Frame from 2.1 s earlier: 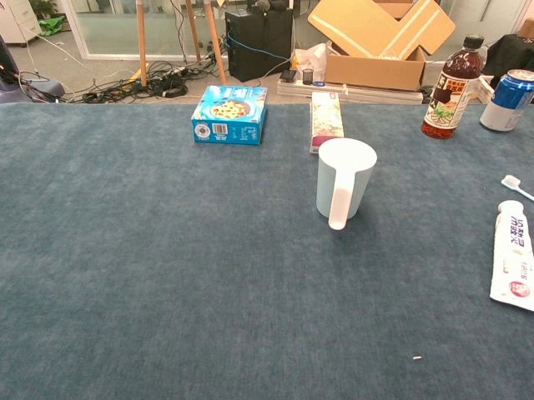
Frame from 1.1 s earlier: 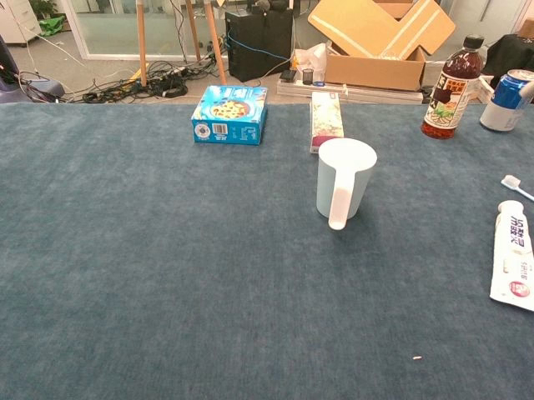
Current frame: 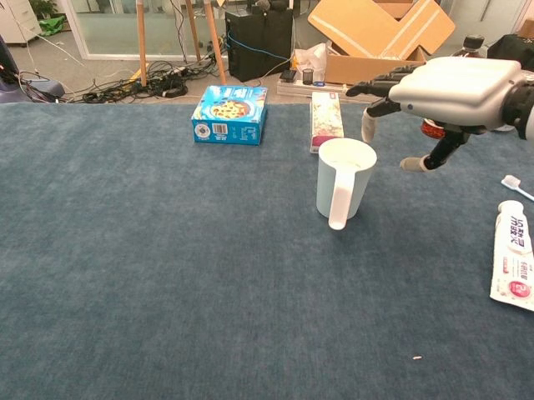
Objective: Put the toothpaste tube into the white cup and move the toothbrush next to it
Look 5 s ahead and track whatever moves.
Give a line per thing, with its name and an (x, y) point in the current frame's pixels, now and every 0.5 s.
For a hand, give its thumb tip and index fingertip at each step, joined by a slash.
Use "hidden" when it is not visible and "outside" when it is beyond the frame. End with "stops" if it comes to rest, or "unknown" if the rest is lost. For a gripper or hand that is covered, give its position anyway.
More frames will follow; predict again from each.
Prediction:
white cup with handle: (344, 179) (344, 179) (344, 179) (352, 174) (392, 170) (438, 191) (462, 211) stops
five-fingered robot hand: (401, 164)/(368, 140) (373, 176)/(348, 157) (363, 181)/(352, 170) (369, 178)/(362, 166) (411, 177)/(405, 164) (462, 200)/(456, 186) (488, 222)/(481, 209) (495, 231)/(474, 210) (503, 232)/(457, 197) (520, 204)/(476, 160) (532, 175)/(502, 127)

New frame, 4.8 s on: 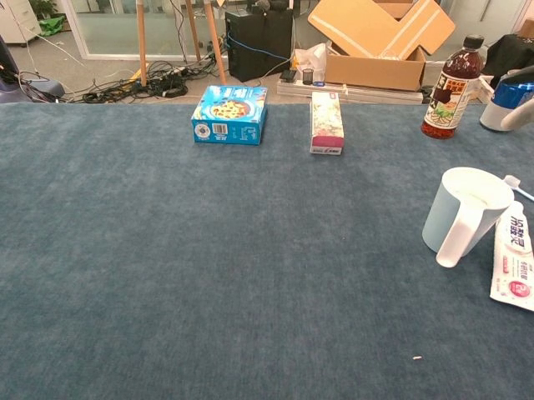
white toothpaste tube: (513, 256) (513, 256) (513, 256) (513, 256) (513, 256) (513, 256) (515, 257) (522, 263) (525, 269) stops
five-fingered robot hand: (532, 175)/(502, 127) outside outside outside (532, 238)/(506, 198) (532, 242)/(497, 209) (532, 254)/(501, 217) outside outside outside outside

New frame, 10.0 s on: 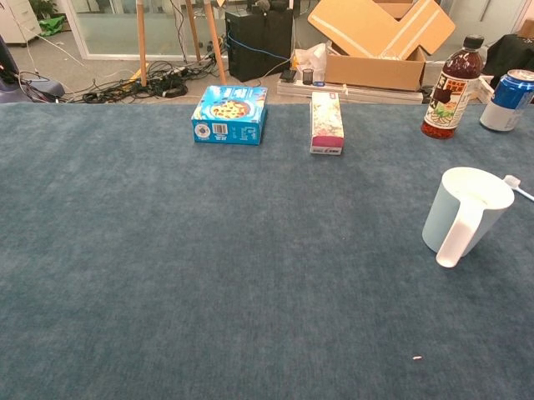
white toothpaste tube: hidden (531, 227) (530, 196) (525, 156) (518, 139) (514, 143) (508, 153) (501, 166) (492, 175) (481, 182) (472, 186)
five-fingered robot hand: outside outside outside outside outside outside outside (532, 143)/(511, 123) (519, 159)/(492, 141) (504, 167)/(477, 151) (491, 173)/(464, 156)

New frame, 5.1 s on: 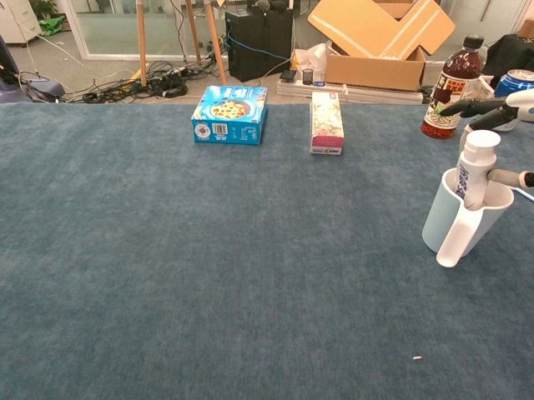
white toothpaste tube: (470, 187) (461, 188) stops
five-fingered robot hand: (488, 174)/(461, 157) (484, 177)/(441, 155) (498, 168)/(451, 143) outside outside outside outside outside outside outside outside

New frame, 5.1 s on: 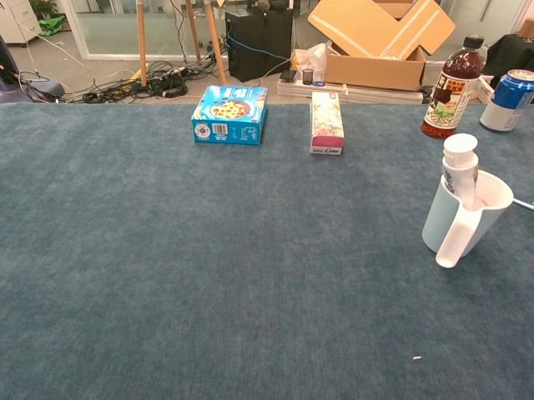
light blue toothbrush: (525, 205) (525, 214) (525, 230) (526, 241) stops
five-fingered robot hand: outside (532, 245)/(528, 211) (532, 250)/(526, 217) outside outside outside outside (532, 240)/(532, 212) (532, 244)/(532, 220) (532, 245)/(532, 225) (532, 243)/(532, 227)

